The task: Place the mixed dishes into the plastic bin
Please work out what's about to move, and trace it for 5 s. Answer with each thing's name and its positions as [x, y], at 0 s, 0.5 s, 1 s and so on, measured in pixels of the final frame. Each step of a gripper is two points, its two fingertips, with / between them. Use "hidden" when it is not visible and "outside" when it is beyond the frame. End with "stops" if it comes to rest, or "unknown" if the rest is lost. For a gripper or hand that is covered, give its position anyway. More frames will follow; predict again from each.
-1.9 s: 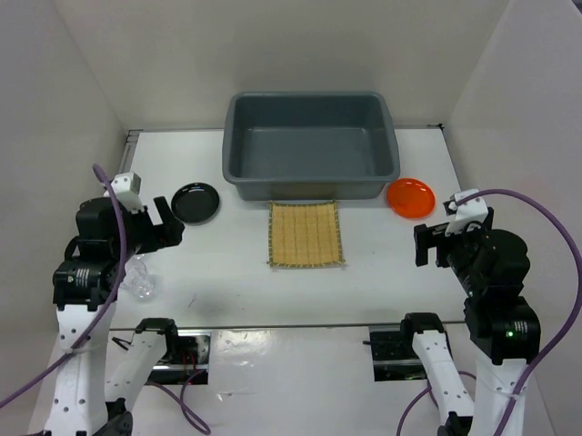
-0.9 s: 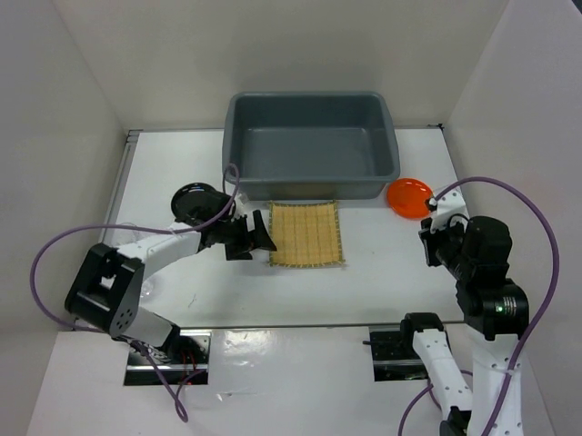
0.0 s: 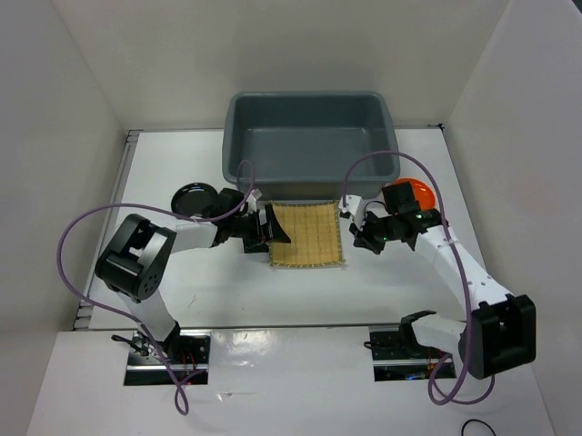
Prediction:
woven bamboo mat: [306, 234] [309, 233] [312, 233] [320, 234] [323, 206] [331, 130] [333, 151] [337, 160] stops
robot's left gripper: [271, 250]/[289, 241] [275, 248]/[293, 239] [276, 247]/[293, 238] [299, 251]/[299, 251] [299, 227]/[300, 226] [314, 114]/[315, 113] [316, 174]/[317, 173] [321, 173]/[323, 170] [312, 178]/[325, 161] [270, 158]/[295, 148] [252, 159]/[285, 158]
robot's right gripper: [354, 244]/[354, 244] [342, 258]/[342, 258] [341, 253]/[341, 253] [344, 255]/[344, 255] [366, 212]/[389, 190] [405, 228]/[444, 216] [408, 227]/[448, 217] [408, 228]/[448, 217] [407, 223]/[446, 213] [402, 179]/[438, 172] [415, 191]/[441, 196]

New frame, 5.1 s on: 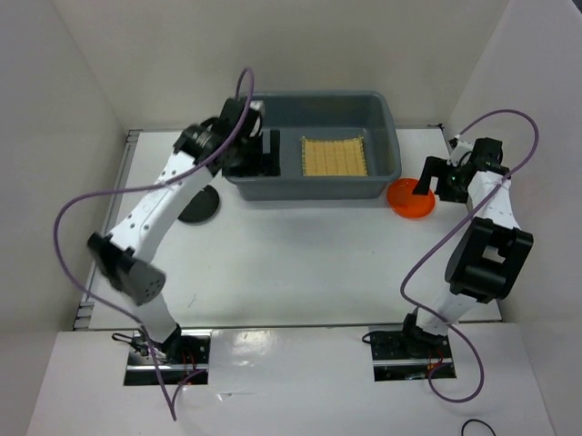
orange plate: [410, 198] [410, 198] [405, 194] [389, 164] [361, 113] [326, 147] [331, 157] [335, 160] stops
black plate: [195, 203] [195, 203] [195, 203] [195, 203] [195, 203] [195, 203] [195, 203] [195, 203] [195, 203] [195, 199] [194, 186]
robot's left gripper: [246, 172]/[278, 171] [217, 219]/[245, 211] [214, 225]/[242, 217] [219, 228]/[245, 219] [224, 215]/[251, 208] [214, 196]/[242, 190] [206, 197]/[234, 192] [184, 190]/[212, 179] [176, 218]/[195, 198] [180, 221]/[197, 201] [191, 214]/[197, 207]
robot's right gripper: [414, 192]/[440, 198] [415, 209]/[436, 219] [417, 202]/[423, 207] [435, 208]/[435, 208] [419, 96]/[419, 96] [344, 142]/[344, 142] [351, 152]/[354, 150] [346, 130]/[367, 120] [389, 190]/[415, 183] [400, 202]/[428, 198] [400, 217]/[428, 214]

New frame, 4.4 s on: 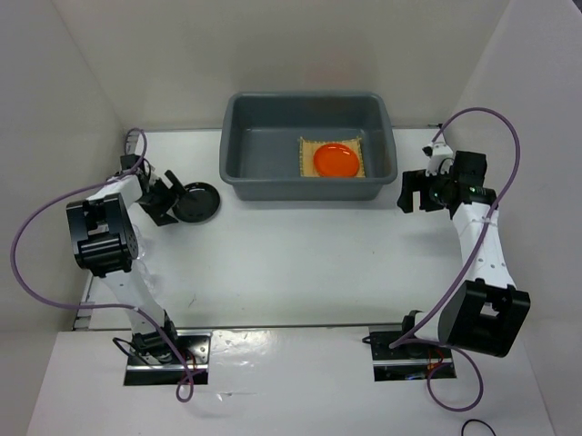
black plate: [195, 203] [194, 190] [193, 177] [169, 122] [266, 112] [332, 127] [334, 149] [333, 161] [329, 163] stops
robot's left gripper: [178, 220]/[195, 200] [187, 216]/[197, 203] [195, 209]/[195, 209] [158, 137]/[158, 137] [252, 87]/[252, 87] [320, 150]/[320, 150] [321, 174]/[321, 174] [307, 166]/[324, 149] [190, 157]/[221, 142] [123, 242]/[149, 225] [133, 251]/[142, 246]
robot's right gripper: [399, 202]/[427, 198] [400, 214]/[428, 211] [405, 217]/[433, 216] [404, 216]/[433, 218] [427, 221]/[461, 223] [418, 219]/[451, 218] [409, 218]/[442, 214] [409, 220]/[442, 215] [402, 227]/[433, 221] [396, 228]/[426, 221] [396, 228]/[426, 221]

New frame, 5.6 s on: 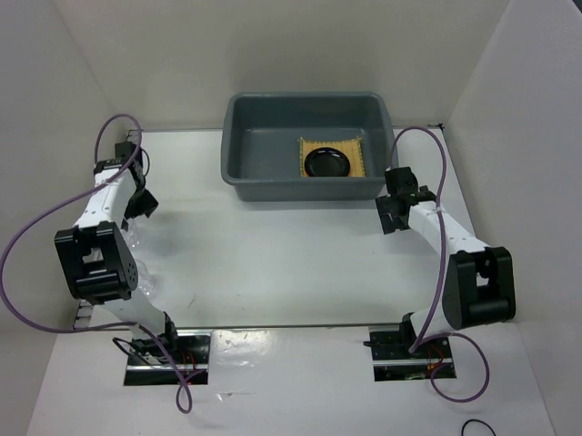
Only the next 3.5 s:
clear cup: [126, 233] [125, 231] [127, 229] [145, 198] [206, 110] [254, 170] [254, 173] [254, 175]
robot's left gripper: [124, 229]/[145, 217] [123, 223]/[141, 214] [135, 222]/[136, 222] [144, 204]/[144, 204] [235, 82]/[235, 82] [266, 179]/[266, 179] [256, 178]/[279, 181] [162, 158]/[194, 144]

